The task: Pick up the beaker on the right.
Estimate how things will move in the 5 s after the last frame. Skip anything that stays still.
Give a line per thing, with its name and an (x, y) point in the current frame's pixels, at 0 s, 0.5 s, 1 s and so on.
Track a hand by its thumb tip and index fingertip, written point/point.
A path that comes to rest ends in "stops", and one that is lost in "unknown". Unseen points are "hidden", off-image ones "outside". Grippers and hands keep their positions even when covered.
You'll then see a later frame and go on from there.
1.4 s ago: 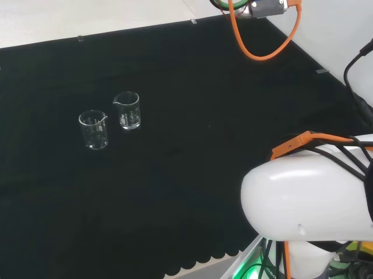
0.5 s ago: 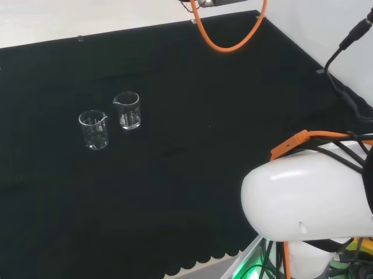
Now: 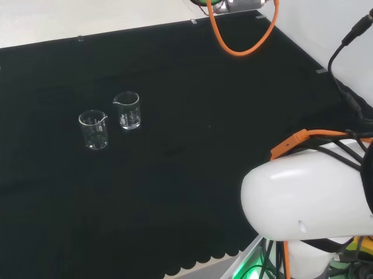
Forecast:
white and black robot hand: outside outside (167, 29)/(174, 1) (162, 41)/(166, 13) (154, 62)/(154, 32) (146, 70)/(144, 40) (158, 76)/(155, 47) (161, 85)/(158, 58) (161, 93)/(158, 69) (158, 99)/(155, 75) (154, 103)/(149, 80)

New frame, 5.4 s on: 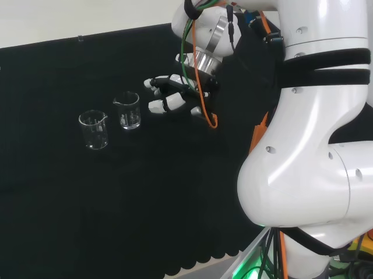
white and black robot hand: (150, 106)/(145, 84) (146, 109)/(142, 86) (143, 111)/(139, 89) (140, 109)/(137, 86) (136, 110)/(132, 86) (132, 111)/(127, 88) (129, 113)/(122, 89) (126, 113)/(118, 91) stops

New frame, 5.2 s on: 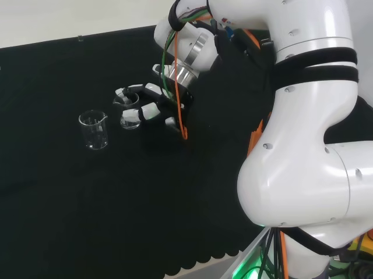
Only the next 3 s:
clear glass beaker: (128, 110) (128, 110) (126, 111) (129, 112) (135, 105) (139, 97) (139, 96)
white and black robot hand: (124, 115)/(117, 92) (120, 115)/(113, 94) (116, 115)/(114, 102) (116, 116)/(115, 102) (121, 111)/(121, 96) (124, 104)/(124, 89) (125, 103)/(124, 88)

